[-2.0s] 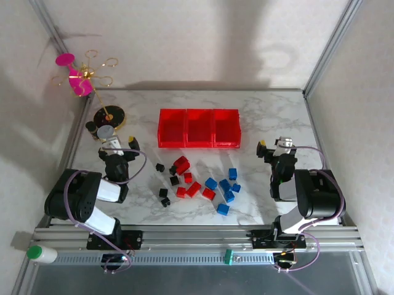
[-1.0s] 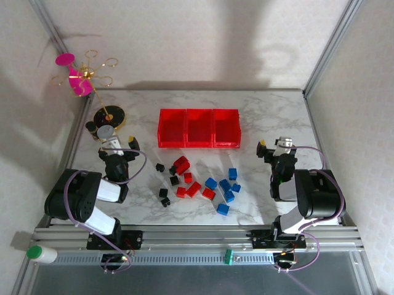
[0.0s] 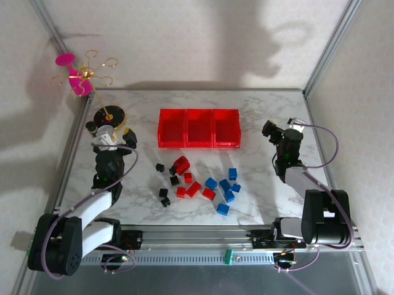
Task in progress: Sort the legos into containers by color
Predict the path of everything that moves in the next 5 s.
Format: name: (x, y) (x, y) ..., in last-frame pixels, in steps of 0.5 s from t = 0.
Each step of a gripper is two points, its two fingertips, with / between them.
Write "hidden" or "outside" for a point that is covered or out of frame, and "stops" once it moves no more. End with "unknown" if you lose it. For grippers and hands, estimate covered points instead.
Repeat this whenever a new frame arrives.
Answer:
black lego brick: (160, 167) (160, 167) (160, 167) hidden hidden hidden hidden hidden hidden hidden (167, 133)
robot's left gripper: (105, 136)/(126, 129) (118, 141)/(136, 132) (138, 154)/(158, 149) (148, 164)/(165, 162) (153, 166)/(165, 165) (157, 164)/(163, 163) (163, 135)/(169, 135) (168, 127)/(175, 126) (166, 125)/(176, 123) (151, 142)/(162, 140) (145, 176)/(158, 172)
robot's right gripper: (272, 123)/(290, 132) (243, 139)/(261, 146) (202, 153)/(222, 154) (188, 167)/(209, 165) (188, 166)/(209, 164) (188, 166)/(208, 165) (190, 157)/(211, 157) (195, 148)/(215, 148) (193, 147)/(213, 146) (187, 162)/(206, 158) (184, 186)/(202, 179)

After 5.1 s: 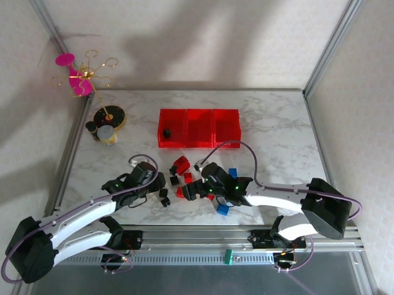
black lego brick: (163, 193) hidden hidden hidden hidden hidden hidden hidden hidden (177, 130) (177, 130)
robot's left gripper: (147, 182)/(161, 178) (154, 191)/(167, 189) (158, 190)/(169, 188) (159, 188)/(166, 187) (161, 168)/(168, 166) (164, 135)/(170, 134) (169, 123)/(177, 121) (168, 122)/(178, 120) (161, 138)/(172, 135) (163, 159)/(175, 158) (165, 165)/(179, 163)
robot's right gripper: (185, 189)/(202, 181) (185, 188)/(203, 180) (185, 188)/(203, 180) (185, 188)/(203, 180) (184, 177)/(202, 171) (193, 156)/(213, 155) (197, 152)/(216, 152) (197, 151)/(216, 151) (195, 159)/(214, 157) (193, 174)/(211, 171) (194, 171)/(213, 169)

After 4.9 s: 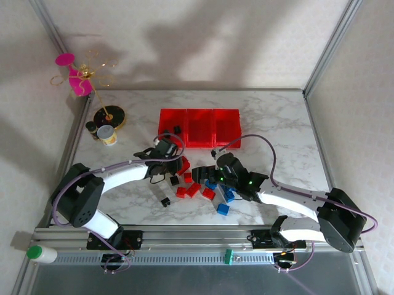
small black lego brick: (173, 170) (173, 170) hidden hidden hidden hidden hidden (179, 138) stops
robot's left gripper: (164, 164)/(178, 162) (163, 167)/(176, 165) (158, 172)/(170, 170) (160, 175)/(171, 172) (160, 173)/(169, 171) (164, 149)/(173, 147) (170, 129)/(178, 127) (169, 126)/(178, 124) (159, 139)/(170, 137) (160, 167)/(172, 166) (165, 180)/(177, 179)
robot's right gripper: (194, 172)/(212, 169) (194, 171)/(213, 169) (194, 172)/(213, 170) (194, 173)/(212, 170) (194, 173)/(212, 170) (194, 163)/(212, 161) (198, 154)/(216, 154) (197, 152)/(215, 151) (195, 159)/(213, 157) (191, 176)/(209, 172) (192, 181)/(211, 177)

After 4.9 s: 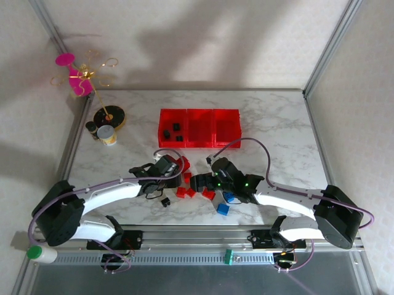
robot's left gripper: (164, 178)/(177, 177) (168, 179)/(182, 178) (170, 177)/(180, 177) (166, 166)/(176, 165) (165, 130)/(175, 128) (166, 121)/(176, 118) (164, 119)/(176, 117) (155, 141)/(168, 138) (153, 173)/(167, 171) (158, 196)/(173, 195) (160, 200)/(173, 199)
robot's right gripper: (192, 181)/(211, 177) (193, 180)/(212, 176) (193, 180)/(212, 176) (191, 175)/(210, 171) (195, 155)/(214, 155) (196, 152)/(215, 152) (195, 154)/(214, 153) (190, 166)/(209, 162) (185, 187)/(203, 179) (188, 192)/(206, 186) (188, 192)/(207, 185)

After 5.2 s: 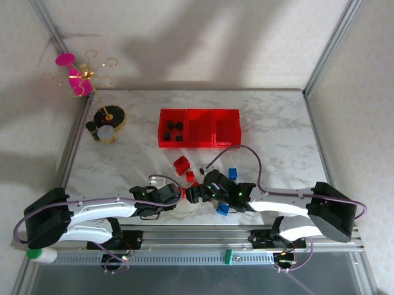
robot's left gripper: (160, 200)/(171, 198) (161, 198)/(169, 197) (161, 179)/(170, 178) (158, 136)/(166, 133) (165, 122)/(174, 119) (164, 119)/(175, 115) (145, 150)/(163, 144) (133, 160)/(154, 152) (129, 162)/(149, 153) stops
robot's right gripper: (188, 191)/(207, 185) (189, 191)/(207, 184) (187, 180)/(206, 175) (194, 158)/(213, 157) (194, 157)/(213, 156) (192, 157)/(212, 154) (186, 176)/(205, 172) (178, 195)/(196, 191) (171, 193)/(186, 191) (174, 192)/(182, 191) (174, 187)/(180, 186)

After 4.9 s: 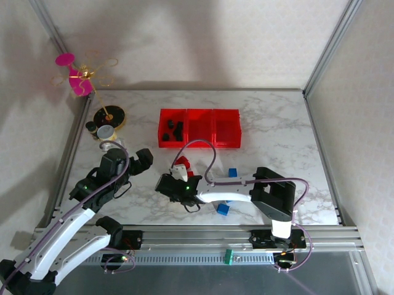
robot's left gripper: (127, 161)/(147, 152) (128, 155)/(148, 146) (137, 149)/(156, 139) (139, 147)/(159, 138) (135, 148)/(154, 140) (130, 166)/(148, 157) (129, 170)/(147, 159) (131, 171)/(148, 160) (132, 170)/(150, 159) stops
robot's right gripper: (174, 190)/(181, 189) (188, 151)/(195, 150) (194, 127)/(200, 126) (192, 121)/(202, 120) (186, 126)/(198, 124) (178, 158)/(194, 154) (175, 171)/(196, 167) (176, 170)/(193, 168) (185, 170)/(193, 169) (188, 169)/(193, 169) (191, 167)/(194, 167)

